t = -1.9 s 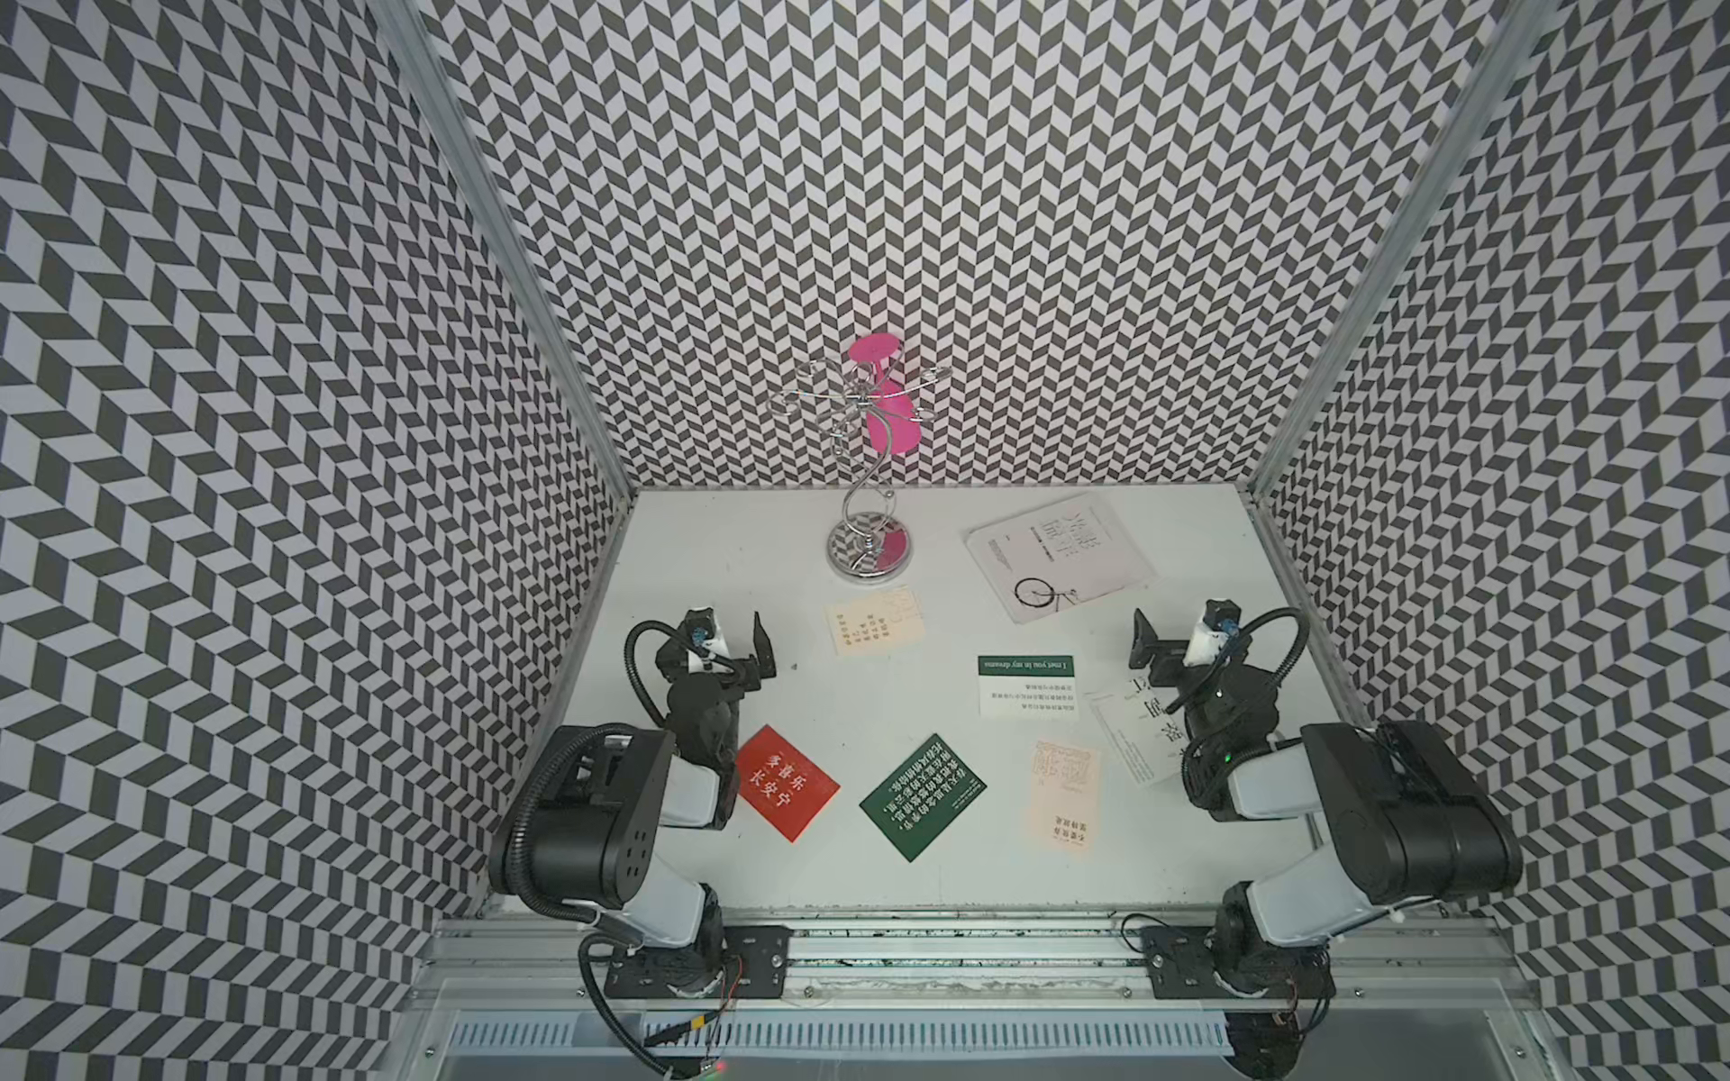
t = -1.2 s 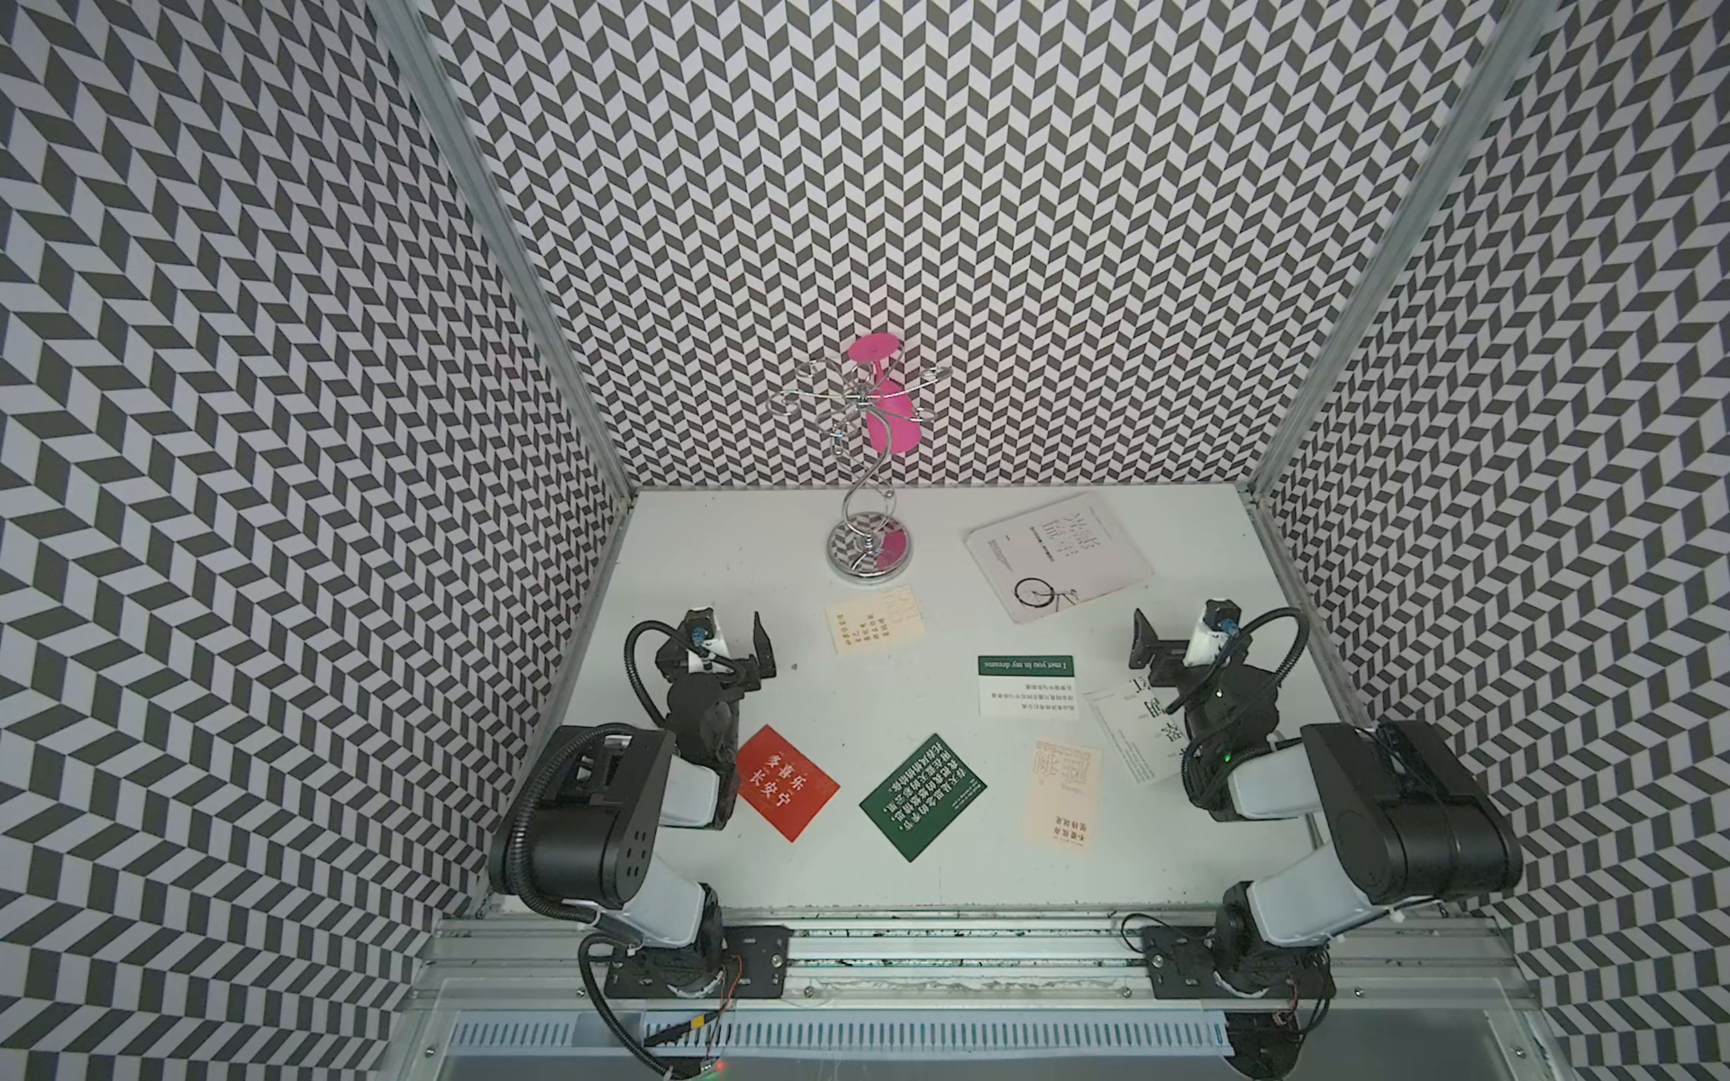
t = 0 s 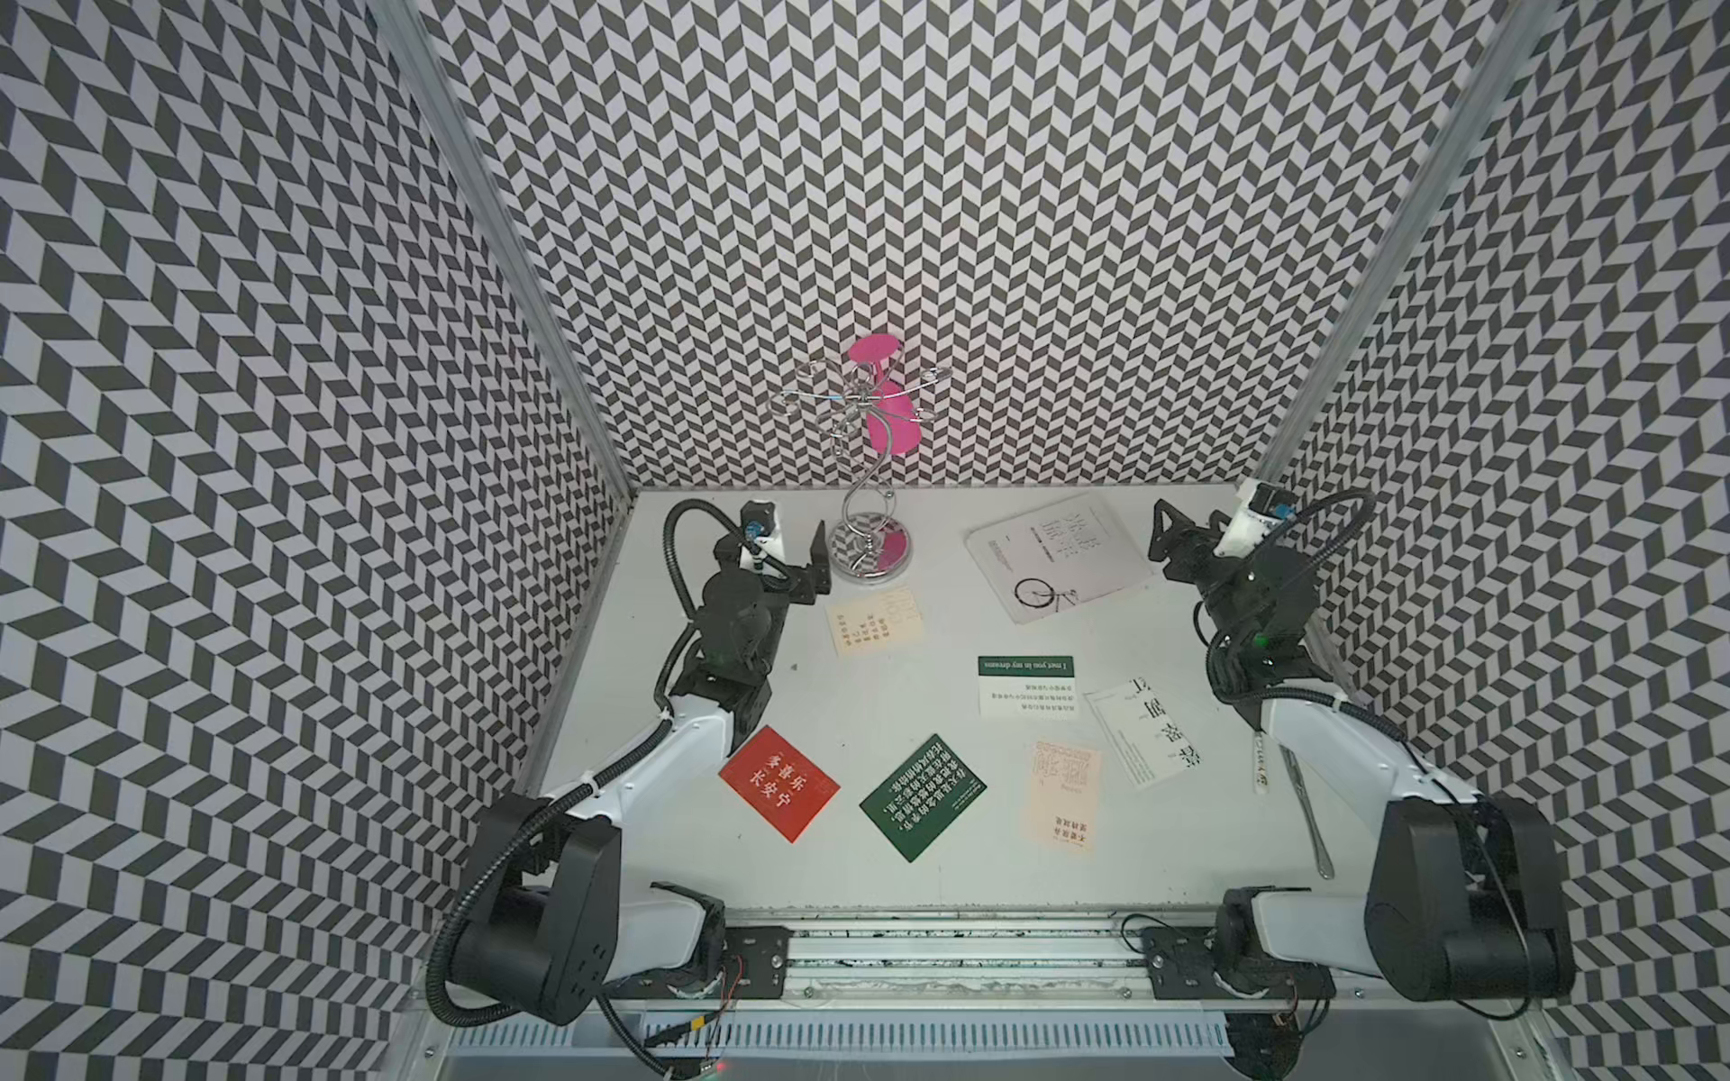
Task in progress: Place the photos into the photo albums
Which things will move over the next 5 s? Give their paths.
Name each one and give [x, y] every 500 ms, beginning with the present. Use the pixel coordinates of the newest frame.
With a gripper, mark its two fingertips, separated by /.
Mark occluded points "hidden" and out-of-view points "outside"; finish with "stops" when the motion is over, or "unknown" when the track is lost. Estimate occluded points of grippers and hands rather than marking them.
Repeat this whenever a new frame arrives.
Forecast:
pale photo album with bicycle cover: [1057, 557] [1057, 557] [1057, 557] [1057, 557] [1059, 559] [1062, 559] [1062, 559] [1067, 560] [1082, 565] [1092, 568] [1100, 570]
robot's left gripper: [757, 520]/[821, 526] [1006, 492]/[1050, 519] [1000, 503]/[1036, 516] [987, 520]/[1023, 528] [989, 519]/[1029, 523] [988, 524]/[1035, 525] [974, 526]/[1025, 526] [978, 541]/[1022, 545] [1005, 574]/[1045, 588] [1013, 532]/[1055, 545] [1023, 575]/[1063, 589]
robot's right gripper: [1160, 504]/[1211, 516] [1098, 561]/[1121, 580] [1090, 577]/[1111, 602] [1080, 594]/[1099, 621] [1080, 586]/[1098, 613] [1079, 587]/[1097, 614] [1077, 590]/[1095, 617] [1086, 585]/[1102, 609] [1112, 576]/[1129, 603] stops

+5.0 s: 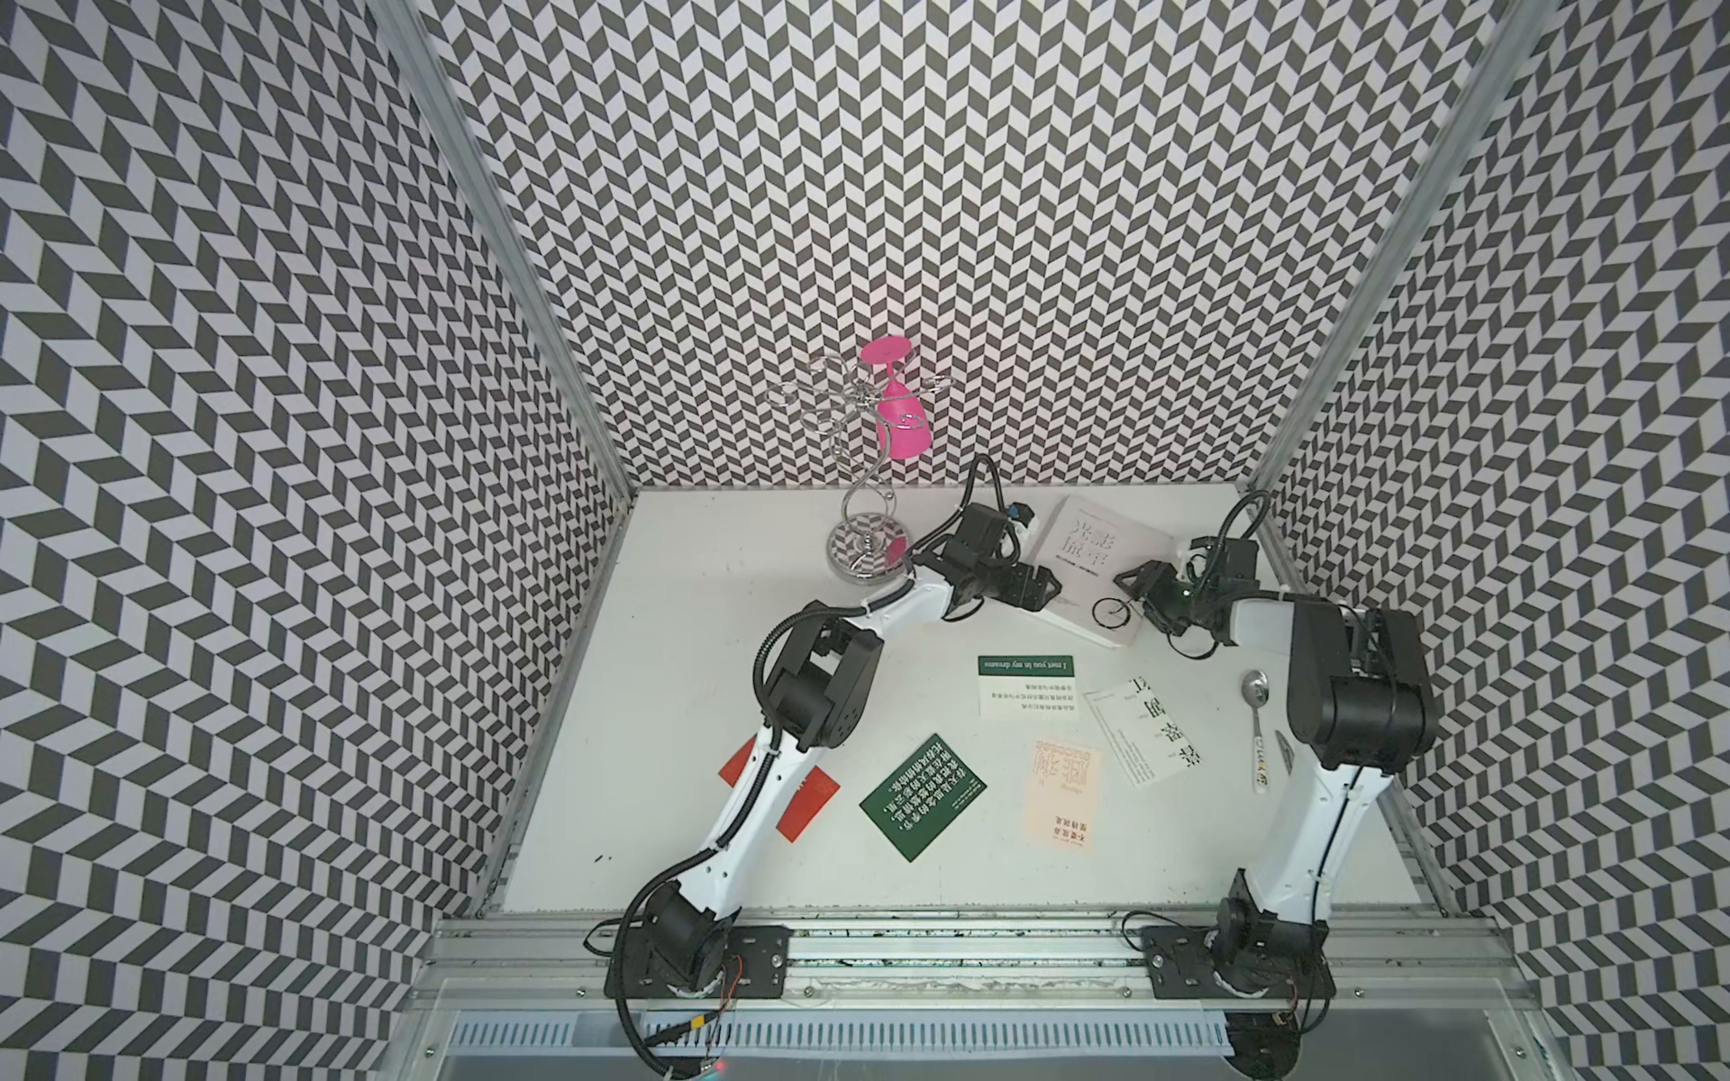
robot's left gripper: [1023, 575]/[1063, 589] [1007, 606]/[1049, 621] [1010, 612]/[1052, 626] [1031, 619]/[1074, 633] [1041, 626]/[1084, 641] [1046, 629]/[1089, 643] [1047, 626]/[1089, 640] [1044, 626]/[1087, 639] stops
robot's right gripper: [1114, 579]/[1132, 601] [1095, 584]/[1115, 602] [1096, 587]/[1115, 601] [1105, 577]/[1131, 597] [1103, 576]/[1143, 604] [1106, 578]/[1152, 608] [1127, 586]/[1153, 605] [1127, 585]/[1144, 598] [1141, 604]/[1160, 623] [1143, 610]/[1150, 618] [1130, 600]/[1139, 617]

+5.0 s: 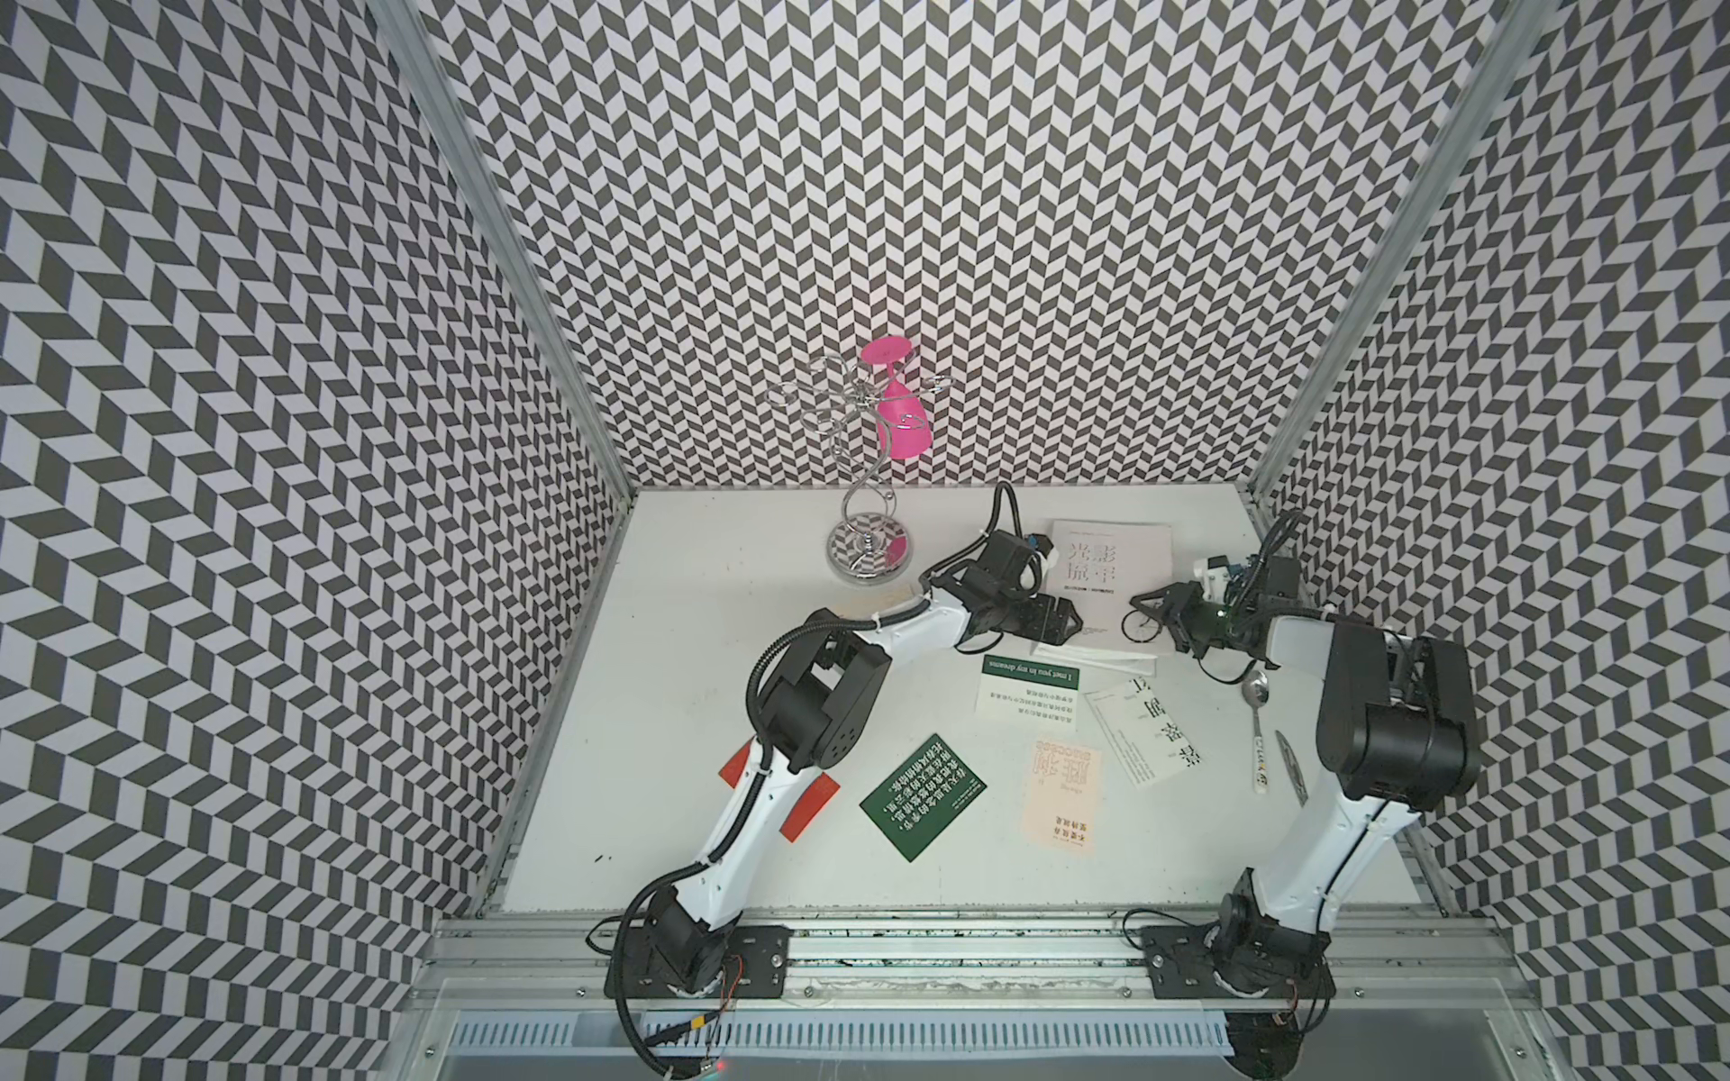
pale photo album with bicycle cover: [1106, 589] [1106, 586] [1106, 578] [1116, 586] [1114, 585] [1111, 583] [1108, 581] [1110, 564] [1111, 566] [1187, 568] [1151, 576]
robot's left gripper: [1042, 616]/[1084, 626] [1045, 617]/[1087, 627] [1049, 613]/[1090, 622] [1058, 619]/[1099, 630] [1061, 621]/[1102, 632] [1055, 621]/[1096, 632] [1054, 625]/[1095, 635] [1061, 608]/[1102, 619] [1039, 575]/[1081, 586] [979, 582]/[1021, 590] [964, 571]/[1006, 580]
robot's right gripper: [1130, 600]/[1139, 617] [1123, 582]/[1144, 608] [1134, 574]/[1145, 585] [1120, 577]/[1164, 609] [1121, 585]/[1172, 615] [1136, 590]/[1153, 600] [1126, 581]/[1138, 589] [1147, 544]/[1150, 545] [1116, 519]/[1120, 519] [1147, 520]/[1151, 519] [1048, 556]/[1062, 553]

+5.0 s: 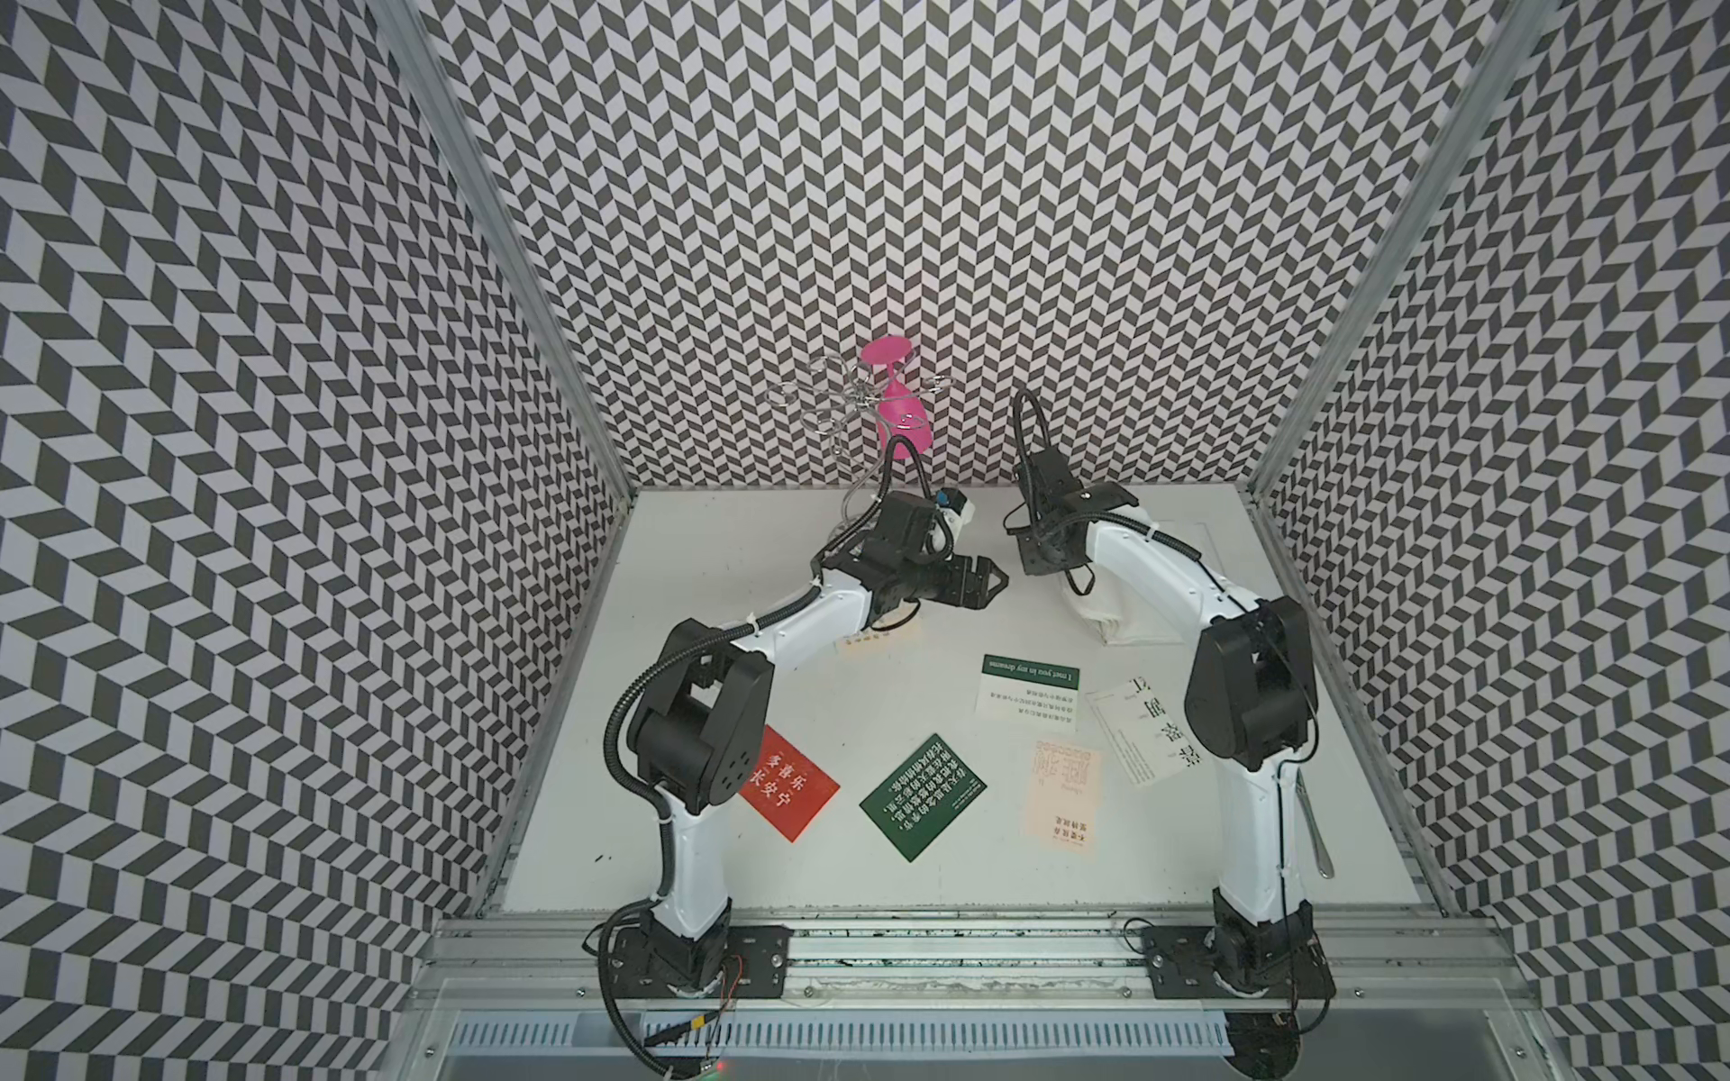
pale photo album with bicycle cover: [1151, 576] [1120, 580] stops
white card with green stripe: [1027, 692] [1027, 692] [1027, 692] [1027, 692] [1027, 692] [1021, 692] [1014, 692] [1016, 697] [1024, 652] [1033, 603] [1131, 542]
robot's left gripper: [964, 571]/[1006, 580] [938, 544]/[983, 553] [943, 549]/[988, 559] [990, 623]/[1034, 638] [976, 678]/[1016, 687] [993, 683]/[1029, 694] [984, 694]/[1019, 703] [977, 698]/[1009, 702] [977, 697]/[1009, 699] [982, 588]/[1022, 597] [1012, 540]/[1055, 551]
robot's right gripper: [1048, 556]/[1062, 553] [998, 589]/[1032, 586] [1008, 581]/[1042, 590] [1075, 633]/[1108, 647] [1061, 659]/[1088, 673] [1051, 668]/[1073, 680] [1044, 671]/[1064, 685] [1037, 694]/[1045, 701] [1032, 695]/[1033, 696] [1051, 606]/[1052, 607] [1137, 541]/[1139, 541]

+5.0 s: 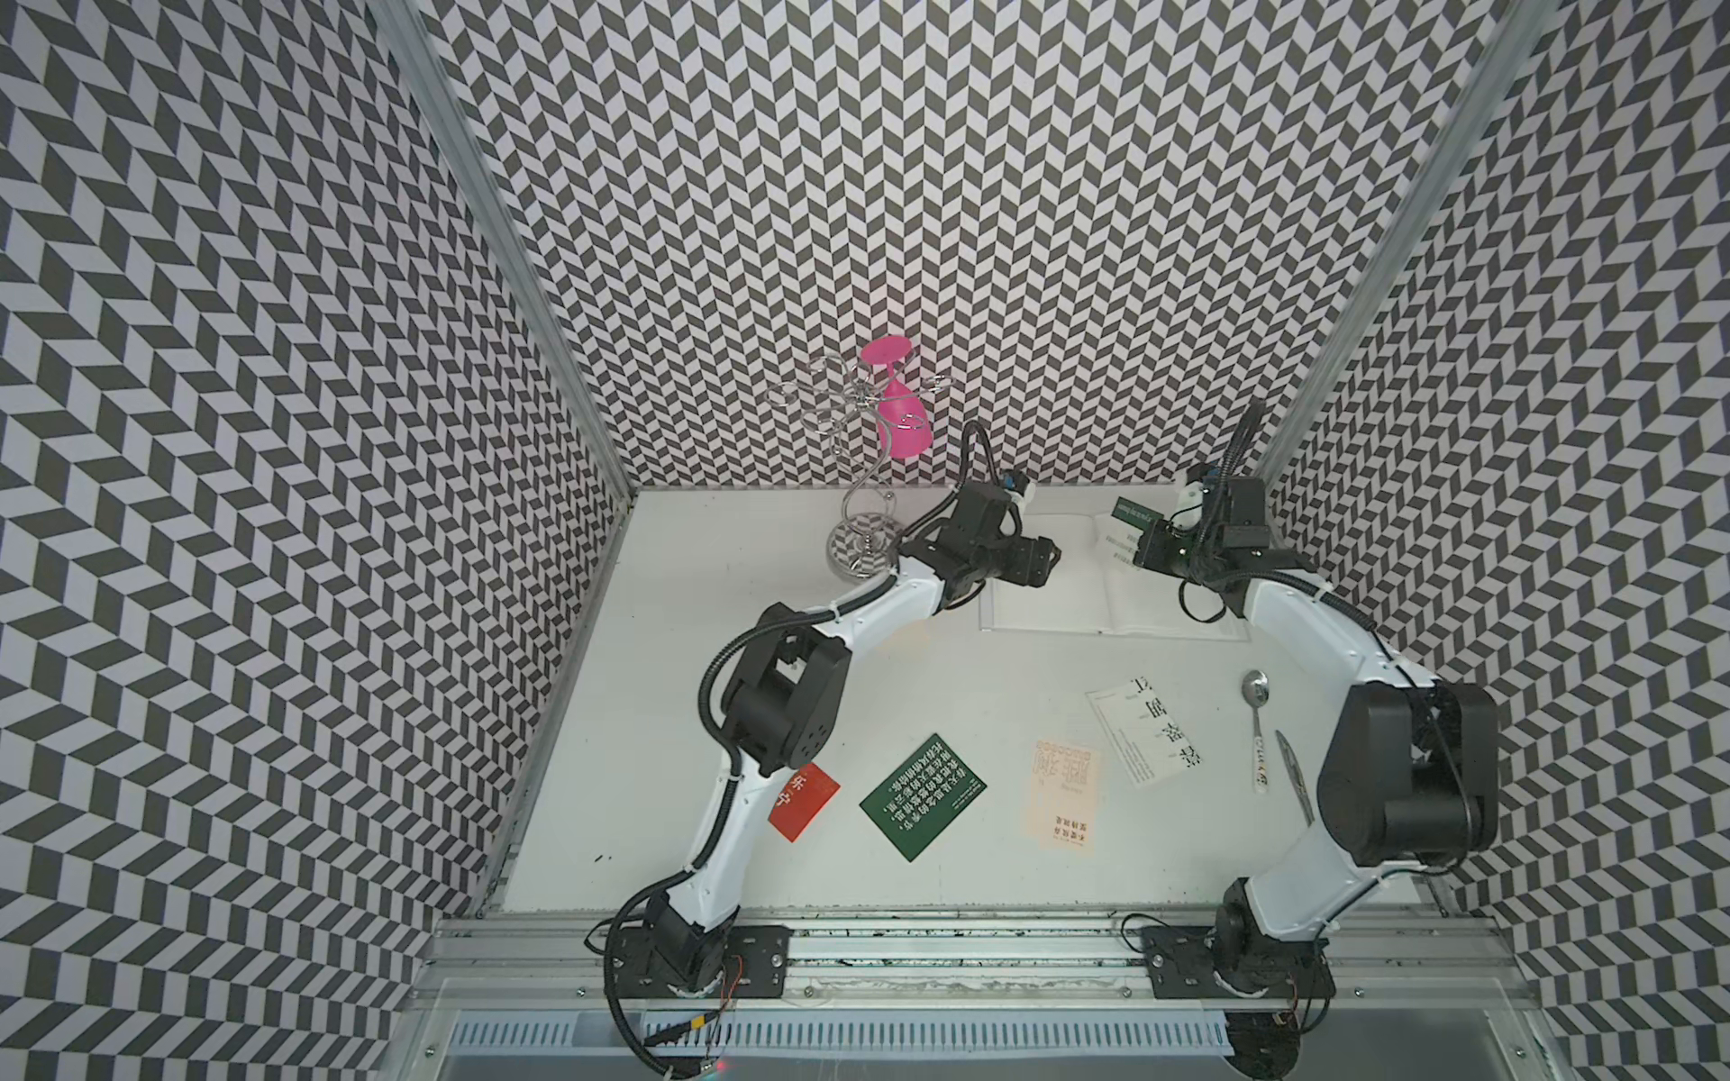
white card with green stripe: [1138, 538] [1147, 558] [1151, 566] [1149, 572] [1147, 578] [1154, 573] [1149, 581] [1149, 583] [1135, 592] stops
robot's left gripper: [1017, 542]/[1060, 553] [1039, 584]/[1079, 602] [1023, 593]/[1061, 612] [1011, 586]/[1050, 603] [1003, 581]/[1042, 596] [1000, 580]/[1040, 595] [990, 582]/[1030, 595] stops
robot's right gripper: [1141, 541]/[1144, 542] [1146, 560]/[1148, 560] [1148, 565]/[1150, 566] [1154, 577]/[1157, 577] [1160, 583]/[1162, 583] [1162, 577]/[1165, 577] [1157, 586]/[1160, 586] [1150, 589]/[1153, 590] [1147, 600]/[1149, 600] [1142, 608]/[1161, 614] [1134, 596]/[1144, 605]

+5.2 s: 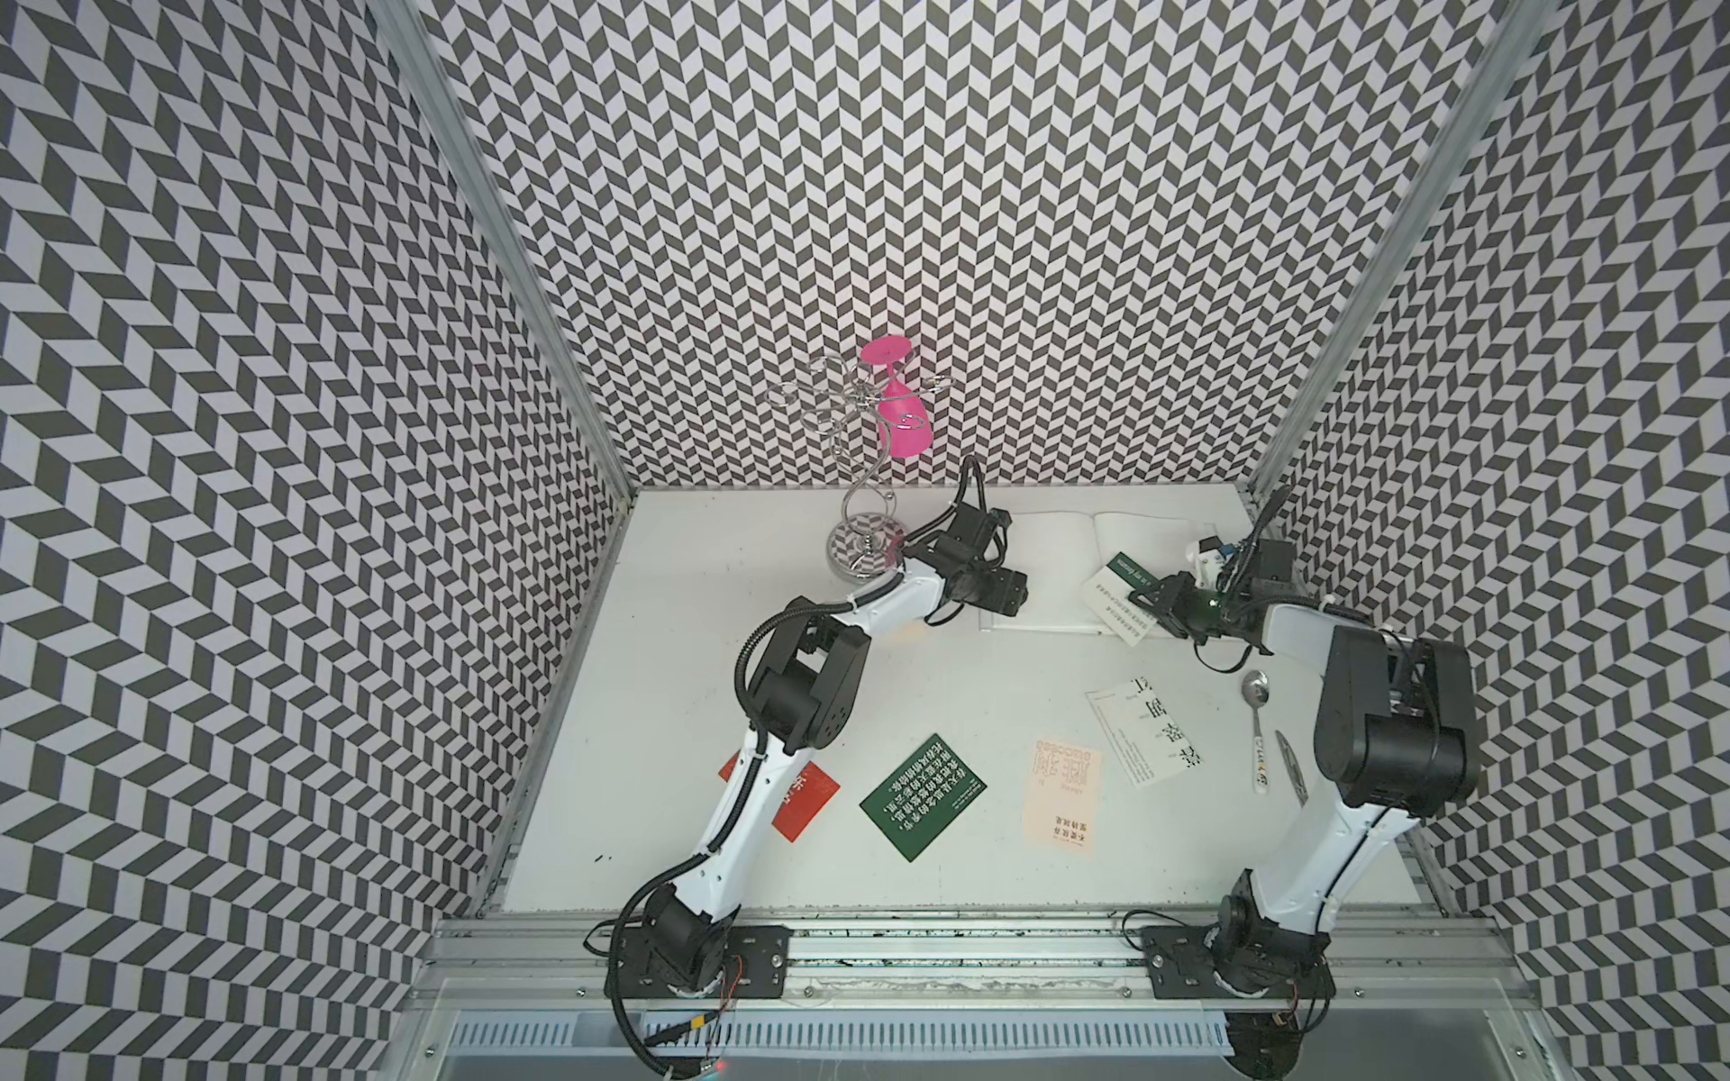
robot's right gripper: [1131, 596]/[1140, 605] [1137, 573]/[1151, 588] [1139, 579]/[1154, 594] [1154, 576]/[1155, 578] [1156, 604]/[1157, 605] [1150, 605]/[1152, 606] [1137, 600]/[1139, 600] [1122, 585]/[1138, 593] [1131, 567]/[1154, 579] [1159, 537]/[1190, 551] [1159, 588]/[1180, 602]

